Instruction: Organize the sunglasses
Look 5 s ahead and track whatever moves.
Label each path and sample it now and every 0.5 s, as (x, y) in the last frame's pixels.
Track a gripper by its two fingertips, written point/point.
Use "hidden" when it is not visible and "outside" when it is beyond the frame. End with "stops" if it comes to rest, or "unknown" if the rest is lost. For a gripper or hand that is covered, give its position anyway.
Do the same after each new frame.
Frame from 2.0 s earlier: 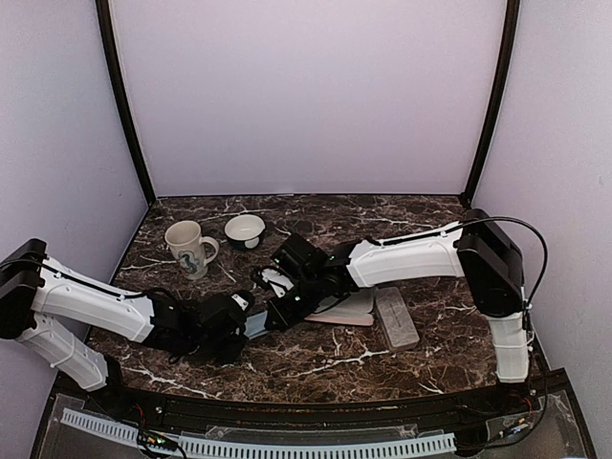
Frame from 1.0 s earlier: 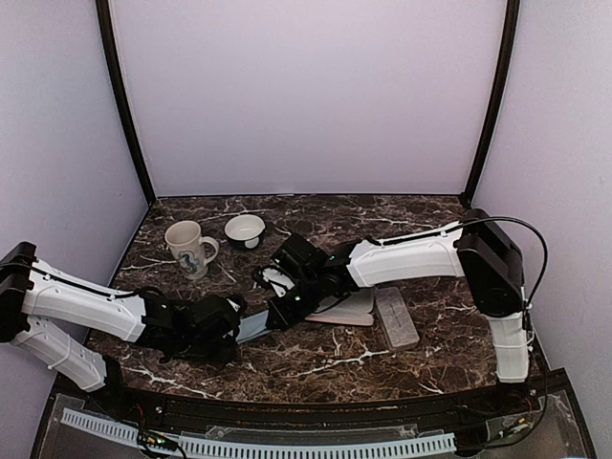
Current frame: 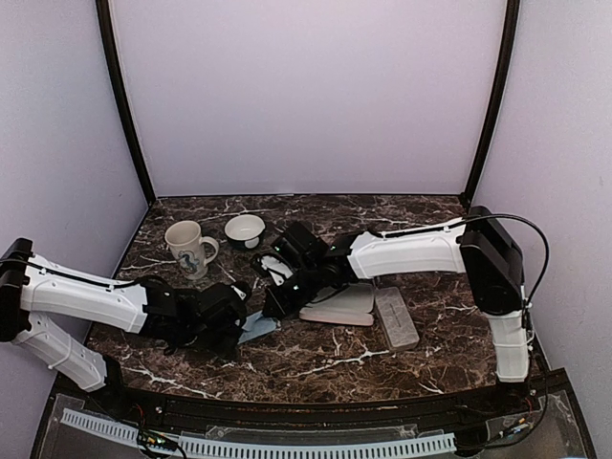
robot's left gripper: (231, 332)/(231, 332) (223, 324)/(224, 324) (218, 313)/(218, 313) (219, 320)/(220, 320) (223, 332)/(224, 333) (226, 341)/(226, 341) (227, 343)/(228, 344) (223, 346)/(228, 350) (221, 336)/(237, 347) (210, 326)/(229, 332) (210, 326)/(230, 330)
robot's right gripper: (266, 314)/(266, 314) (266, 309)/(266, 309) (264, 306)/(265, 306) (264, 307)/(265, 307) (265, 311)/(266, 311) (271, 320)/(271, 320) (271, 322)/(272, 321) (270, 329)/(276, 326) (269, 322)/(278, 318) (258, 305)/(268, 300) (264, 311)/(273, 306)

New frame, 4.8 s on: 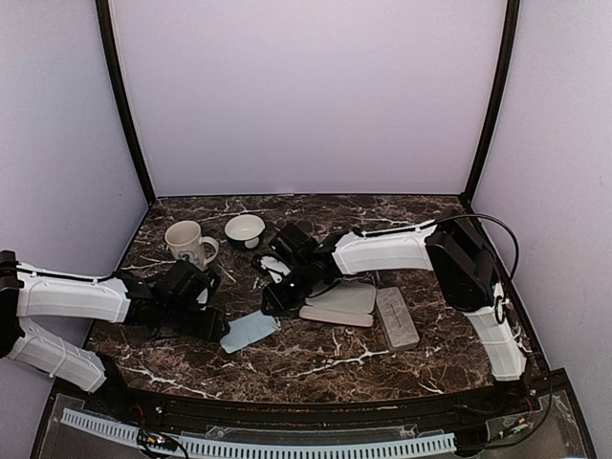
light blue cleaning cloth: (250, 330) (250, 330) (250, 330) (250, 330) (249, 330) (249, 330) (254, 323) (267, 317) (289, 312) (312, 307) (324, 303)
robot's left gripper: (209, 325)/(229, 330) (213, 327)/(230, 331) (217, 327)/(229, 330) (220, 327)/(228, 329) (220, 329)/(226, 330) (223, 331)/(224, 331) (228, 323)/(229, 323) (238, 312)/(239, 313) (250, 310)/(251, 310) (285, 299)/(286, 299) (304, 293)/(304, 293)
robot's right gripper: (264, 311)/(274, 306) (263, 312)/(272, 307) (263, 311)/(270, 307) (264, 310)/(269, 308) (265, 310)/(267, 309) (266, 310)/(266, 309) (274, 301)/(275, 301) (288, 304)/(288, 304) (302, 302)/(302, 302) (341, 299)/(342, 299) (359, 292)/(359, 292)

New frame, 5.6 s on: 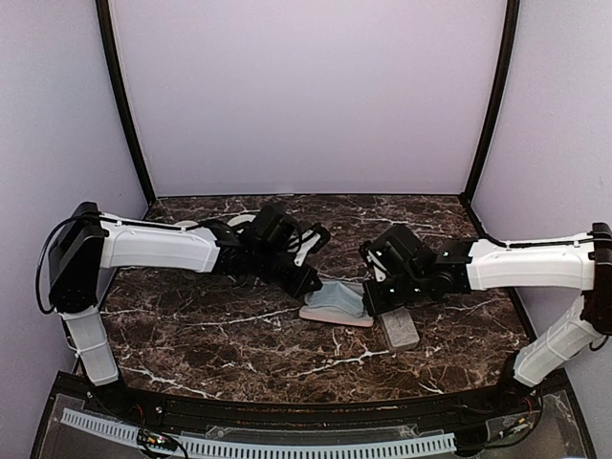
light blue cleaning cloth: (337, 299) (336, 316) (334, 325) (331, 324) (329, 341) (327, 345) (328, 342) (320, 346) stops
robot's left gripper: (320, 288)/(320, 288) (315, 319)/(316, 319) (311, 329)/(312, 329) (311, 315)/(312, 315) (304, 332)/(305, 333) (310, 337)/(311, 337) (313, 333)/(313, 333) (299, 340)/(299, 341) stops
robot's right gripper: (366, 300)/(366, 300) (364, 318)/(364, 318) (358, 327)/(358, 327) (359, 320)/(360, 320) (364, 333)/(364, 333) (367, 335)/(368, 335) (360, 335)/(367, 334) (348, 336)/(360, 335) (345, 327)/(357, 326) (344, 330)/(356, 329) (343, 333)/(352, 333)

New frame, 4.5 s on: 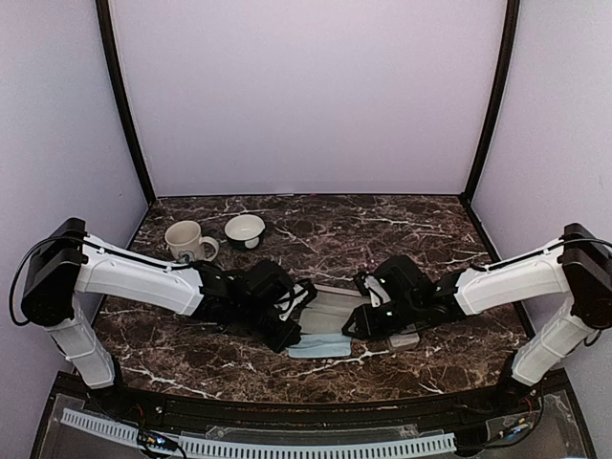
light blue cleaning cloth: (319, 346) (319, 346) (319, 346) (319, 346) (327, 342) (329, 336) (331, 330) (333, 325) stops
robot's left gripper: (298, 341)/(298, 341) (298, 341)/(298, 341) (298, 341)/(299, 341) (298, 341)/(299, 341) (301, 338)/(301, 338) (310, 321)/(311, 321) (312, 314)/(312, 315) (311, 312)/(311, 312) (311, 314)/(311, 314) (311, 316)/(311, 316) (312, 310)/(314, 312)
robot's right gripper: (344, 331)/(356, 330) (342, 333)/(352, 333) (345, 334)/(350, 334) (348, 335)/(348, 335) (356, 326)/(356, 326) (366, 322)/(366, 322) stops

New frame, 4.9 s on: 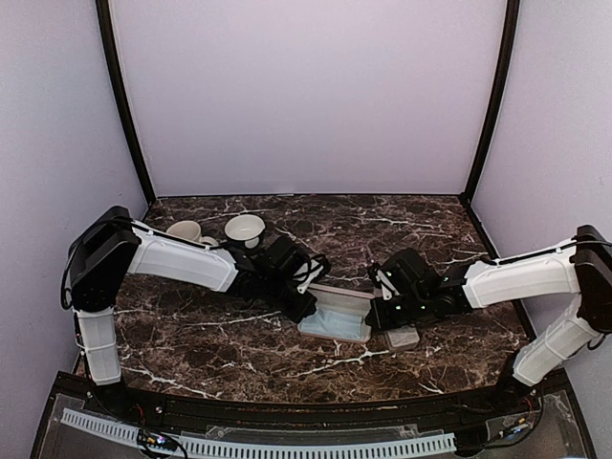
translucent pink sunglasses: (354, 265) (354, 265) (354, 265) (354, 265) (354, 265) (354, 265) (354, 265) (354, 265) (354, 252) (354, 234) (341, 244)
robot's left gripper: (312, 311)/(314, 312) (306, 304)/(315, 310) (292, 300)/(305, 310) (281, 290)/(300, 304) (275, 293)/(295, 306) (272, 295)/(292, 308) (273, 295)/(292, 308) (273, 297)/(293, 309) (274, 298)/(293, 311) (272, 295)/(292, 308) (237, 250)/(259, 259)
robot's right gripper: (368, 320)/(368, 320) (367, 319)/(370, 318) (370, 302)/(383, 300) (381, 254)/(401, 253) (352, 243)/(370, 235) (358, 255)/(375, 245) (366, 267)/(380, 262) (372, 272)/(378, 270) (375, 270)/(377, 269) (376, 238)/(378, 238) (371, 230)/(372, 230)

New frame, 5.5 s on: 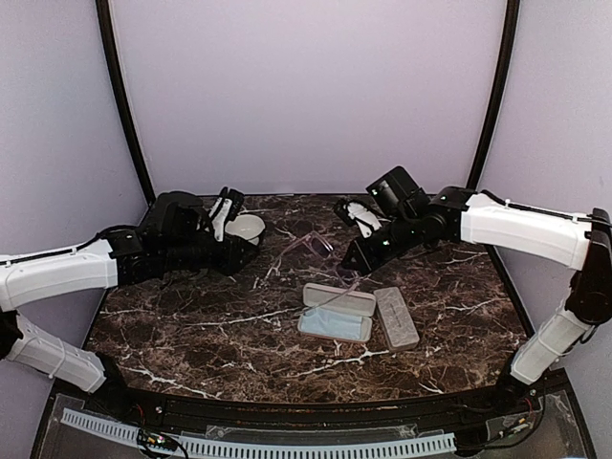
robot's left gripper: (252, 249)/(260, 252) (272, 252)/(276, 253) (289, 267)/(291, 268) (308, 282)/(311, 284) (301, 275)/(317, 287) (272, 263)/(288, 274) (279, 261)/(281, 262) (293, 273)/(294, 274) (309, 280)/(309, 280) (313, 280)/(314, 281) (285, 283)/(291, 287)
robot's right gripper: (344, 265)/(345, 264) (337, 268)/(338, 268) (333, 268)/(334, 268) (332, 265)/(333, 265) (332, 264)/(333, 263) (332, 264)/(333, 264) (332, 266)/(332, 265) (331, 266)/(332, 265) (329, 266)/(330, 266) stops

